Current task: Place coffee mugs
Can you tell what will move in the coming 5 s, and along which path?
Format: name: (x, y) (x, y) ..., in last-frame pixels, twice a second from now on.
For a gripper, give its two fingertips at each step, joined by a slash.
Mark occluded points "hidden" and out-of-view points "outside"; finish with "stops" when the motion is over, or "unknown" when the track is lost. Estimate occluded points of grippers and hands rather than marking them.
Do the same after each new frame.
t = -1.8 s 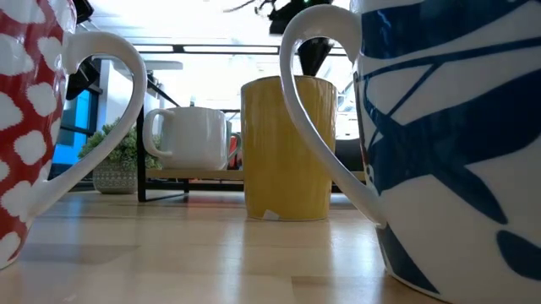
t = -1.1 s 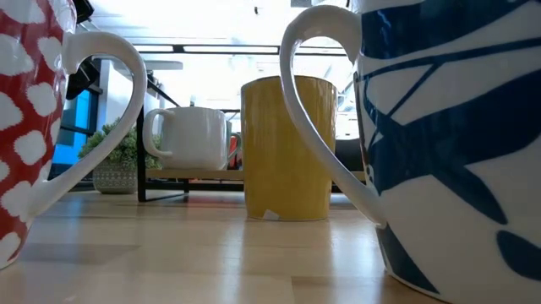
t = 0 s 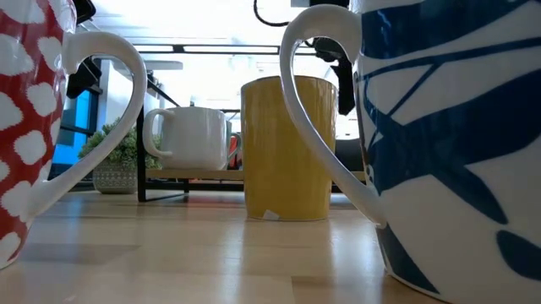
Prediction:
red and white mug: hidden hidden hidden hidden hidden (270, 134) (267, 134) (260, 134) (253, 134) stops
robot's left gripper: (92, 83)/(77, 70) (91, 84)/(76, 72) (91, 84)/(76, 72) (91, 84)/(76, 72) (90, 86)/(75, 74) (89, 88)/(75, 76) (89, 88)/(74, 76) (89, 88)/(74, 77) (89, 88)/(75, 77) (89, 88)/(74, 77) (86, 94)/(72, 83)
robot's right gripper: (340, 124)/(340, 124) (328, 128)/(328, 128) (320, 127)/(320, 127) (321, 129)/(321, 129) (306, 132)/(306, 132) (306, 133)/(306, 133) (296, 127)/(296, 127) (290, 125)/(290, 125) (288, 124)/(288, 124) (285, 122)/(285, 122) (280, 119)/(280, 119)

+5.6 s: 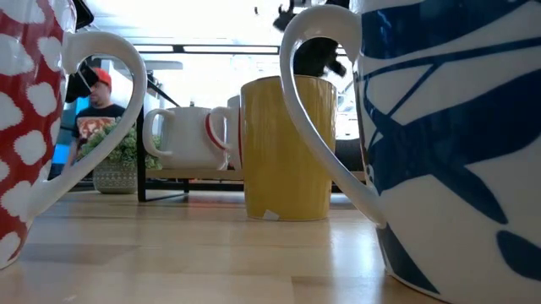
yellow mug: (288, 149) (288, 149) (288, 149) (288, 149) (288, 149) (288, 149) (288, 149) (288, 149) (288, 149) (281, 137) (268, 118)
robot's left gripper: (87, 94)/(72, 83) (88, 92)/(73, 81) (108, 70)/(96, 57) (112, 64)/(101, 50) (124, 58)/(117, 43) (123, 57)/(114, 43) (102, 49)/(87, 33) (95, 47)/(77, 30) stops
robot's right gripper: (284, 105)/(284, 105) (346, 46)/(346, 46) (386, 14)/(386, 14) outside (363, 47)/(362, 51) (289, 57)/(289, 68) (275, 108)/(278, 113) (275, 117)/(278, 120) (275, 137)/(279, 139) (279, 158)/(283, 159) (279, 162)/(281, 163)

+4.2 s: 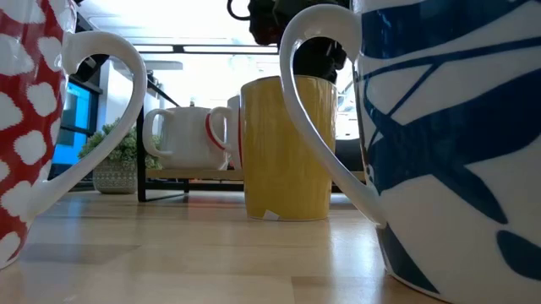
yellow mug: (288, 149) (276, 130) (264, 111) (245, 60) (250, 23) (280, 57) (280, 98) (263, 124) hidden hidden hidden
robot's left gripper: (95, 46)/(77, 29) (95, 46)/(77, 29) (95, 46)/(77, 29) (95, 47)/(77, 30) (95, 48)/(77, 31) (94, 51)/(76, 34) (93, 54)/(75, 38) (93, 56)/(75, 40) stops
robot's right gripper: (278, 139)/(282, 141) (277, 162)/(282, 163) (280, 162)/(281, 162) (235, 76)/(235, 76) (258, 12)/(258, 12) (282, 58)/(282, 58) (289, 108)/(289, 108) (270, 125)/(270, 125) (271, 133)/(271, 133) (268, 134)/(268, 134) (267, 141)/(267, 141)

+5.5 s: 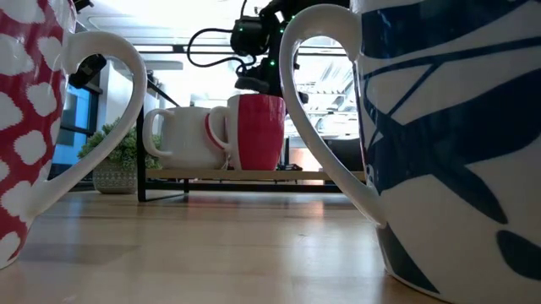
robot's left gripper: (92, 59)/(74, 44) (92, 59)/(74, 44) (92, 59)/(74, 44) (91, 62)/(73, 47) (95, 66)/(79, 52) (106, 62)/(92, 49) (116, 49)/(104, 35) (128, 40)/(119, 25) outside outside outside
robot's right gripper: (267, 141)/(268, 141) (267, 142)/(269, 142) (263, 141)/(270, 141) (266, 118)/(272, 119) (283, 69)/(288, 74) (332, 14)/(332, 21) (403, 28)/(401, 40) (432, 30)/(417, 50) outside/(398, 18) (412, 1)/(397, 22) (419, 23)/(406, 44)

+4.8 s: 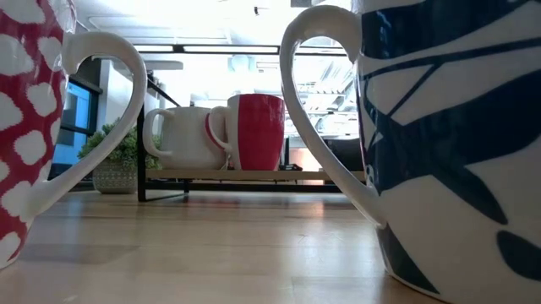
red mug with white spots: (42, 127) (42, 127) (42, 127) (42, 127) (42, 126) (40, 126) (65, 115) (172, 55) (258, 19) (282, 34) (307, 51)
robot's left gripper: outside outside outside outside (9, 71)/outside outside (47, 147)/(45, 146) (190, 73)/(190, 73) (249, 16)/(249, 16) (270, 56)/(270, 56) (292, 66)/(293, 66)
robot's right gripper: (416, 13)/(402, 34) (424, 38)/(411, 58) (431, 57)/(418, 75) (416, 73)/(406, 87) (422, 76)/(410, 90) (422, 76)/(410, 90) (423, 78)/(411, 92) (422, 84)/(410, 96) outside outside outside

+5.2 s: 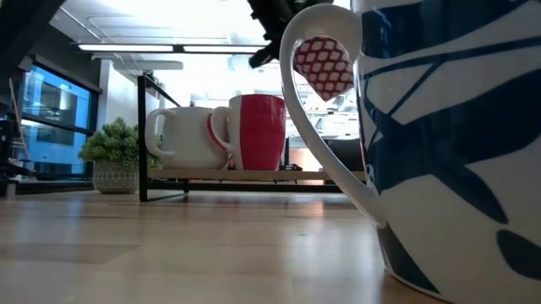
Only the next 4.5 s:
red mug with white spots: (323, 62) (317, 41) (315, 24) (319, 15) (322, 10) (324, 6) (327, 2) (321, 0) (317, 4) (332, 19)
robot's left gripper: (308, 76)/(308, 76) (309, 71)/(309, 71) (300, 40)/(300, 40) (305, 29)/(305, 29) (312, 20)/(312, 20) (316, 17)/(316, 17) (314, 3)/outside outside outside outside
robot's right gripper: outside outside (376, 0)/(372, 10) outside/(344, 8) outside/(336, 6) outside outside outside outside outside

